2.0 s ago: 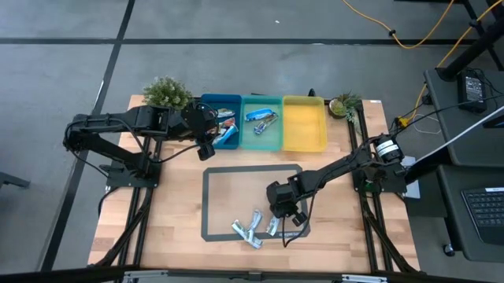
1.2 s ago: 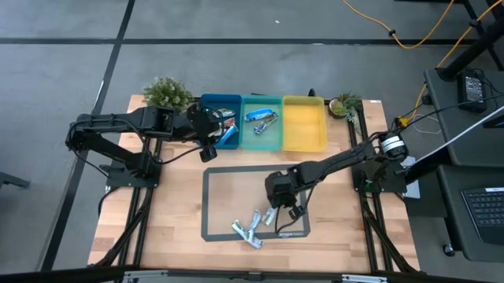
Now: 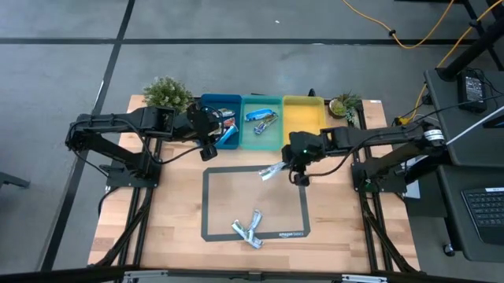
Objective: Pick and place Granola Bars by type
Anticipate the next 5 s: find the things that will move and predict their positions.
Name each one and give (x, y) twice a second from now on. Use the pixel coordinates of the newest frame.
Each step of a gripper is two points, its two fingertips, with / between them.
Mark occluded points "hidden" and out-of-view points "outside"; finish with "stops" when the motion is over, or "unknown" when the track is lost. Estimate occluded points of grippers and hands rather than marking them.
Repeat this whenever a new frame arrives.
silver wrapped granola bar: (273, 170) (282, 155) (292, 135) (305, 109) (315, 95) (315, 90) (310, 91) (306, 102) (307, 115) (304, 118) (302, 124)
robot's right gripper: (282, 167)/(282, 164) (290, 155)/(290, 152) (301, 140)/(301, 137) (315, 112)/(316, 109) (327, 99)/(329, 96) (324, 95)/(326, 93) (318, 96)/(320, 94) (313, 106)/(315, 104) (313, 118)/(315, 116) (310, 122)/(312, 120) (307, 128)/(309, 126)

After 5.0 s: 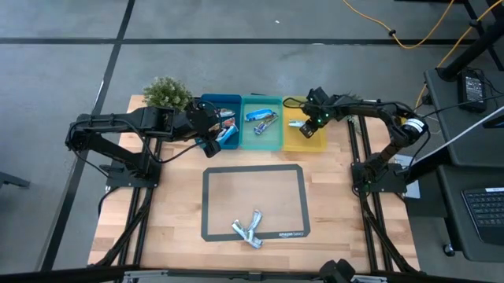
robot's right gripper: (307, 128)/(309, 126) (306, 129)/(309, 126) (306, 127)/(310, 123) (305, 126)/(309, 121) (300, 131)/(303, 125) (298, 141)/(299, 134) (296, 162)/(295, 154) (288, 163)/(286, 153) (270, 182)/(265, 173) (265, 203)/(259, 195) (266, 213)/(259, 204)

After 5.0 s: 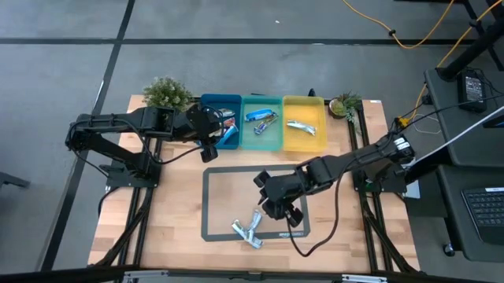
silver wrapped granola bar: (254, 223) (254, 223) (254, 223) (254, 223) (254, 223) (254, 223) (252, 220) (251, 211) (255, 196) (269, 171) (291, 135)
robot's right gripper: (266, 213)/(259, 204) (262, 220)/(253, 210) (262, 224)/(254, 214) (261, 226)/(253, 216) (258, 227)/(250, 217) (259, 227)/(252, 218) (258, 221)/(256, 217) (259, 206)/(258, 201) (264, 198)/(264, 193) (273, 175)/(275, 171) (298, 144)/(300, 140)

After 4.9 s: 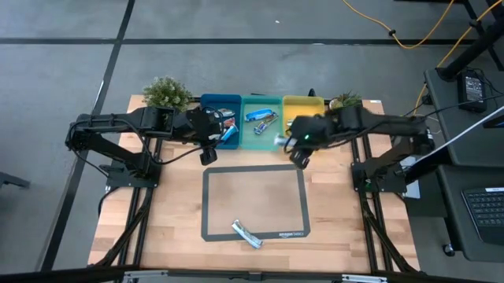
silver wrapped granola bar: (287, 141) (306, 112) (321, 87) (315, 97) (309, 107) (305, 115) stops
robot's left gripper: (223, 134)/(224, 141) (222, 133)/(225, 141) (222, 132)/(225, 139) (221, 129)/(224, 136) (222, 128)/(225, 135) (223, 129)/(226, 136) (223, 132)/(227, 138) (223, 131)/(227, 138) (224, 137)/(227, 143) (232, 169)/(229, 176) (234, 189)/(228, 195)
robot's right gripper: (294, 149)/(296, 145) (312, 119)/(315, 115) (329, 93)/(332, 90) (317, 104)/(320, 102) (313, 117)/(316, 114) (309, 118)/(311, 116) (308, 119)/(310, 117) (307, 120)/(310, 116) (308, 123)/(312, 117) (306, 116)/(310, 111) (306, 124)/(309, 118)

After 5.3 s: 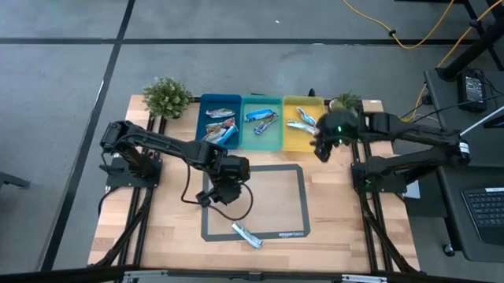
silver wrapped granola bar: (247, 234) (247, 234) (247, 234) (247, 234) (247, 234) (248, 234) (251, 229) (260, 204) (269, 179) (274, 165) (277, 160)
robot's left gripper: (234, 199)/(227, 204) (232, 209)/(225, 212) (250, 218)/(244, 224) (250, 218)/(242, 231) (244, 223)/(236, 236) (243, 224)/(238, 233) (239, 228)/(239, 228) (250, 203)/(250, 204) (257, 172)/(257, 173) (263, 160)/(263, 161) (266, 157)/(266, 158)
robot's right gripper: (310, 142)/(313, 136) (305, 180)/(307, 172) (305, 181)/(305, 172) (300, 185)/(299, 176) (301, 187)/(299, 178) (300, 187)/(299, 178) (301, 187)/(300, 178) (303, 187)/(302, 178) (284, 170)/(284, 156) stops

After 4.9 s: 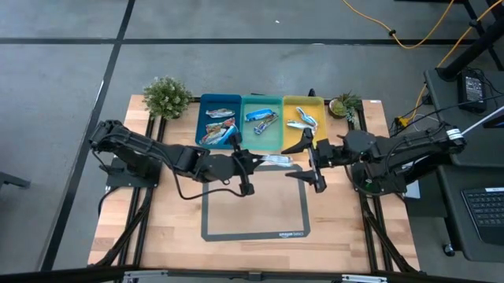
silver wrapped granola bar: (276, 160) (280, 160) (279, 159) (278, 161) (291, 140) (304, 120) (313, 119) (315, 128) (309, 128) (303, 130) (302, 134)
robot's left gripper: (265, 157)/(265, 158) (268, 157)/(268, 158) (268, 158)/(268, 160) (262, 166)/(264, 179) (256, 167)/(258, 182) (255, 170)/(257, 184) stops
robot's right gripper: (286, 174)/(281, 153) (283, 169)/(280, 154) (282, 164)/(281, 158) (282, 163)/(281, 159) (281, 155)/(281, 152) (303, 122)/(304, 119) (316, 119)/(317, 116) (315, 133)/(316, 130) (310, 134)/(310, 132) (303, 135)/(304, 133) (296, 135)/(297, 133)

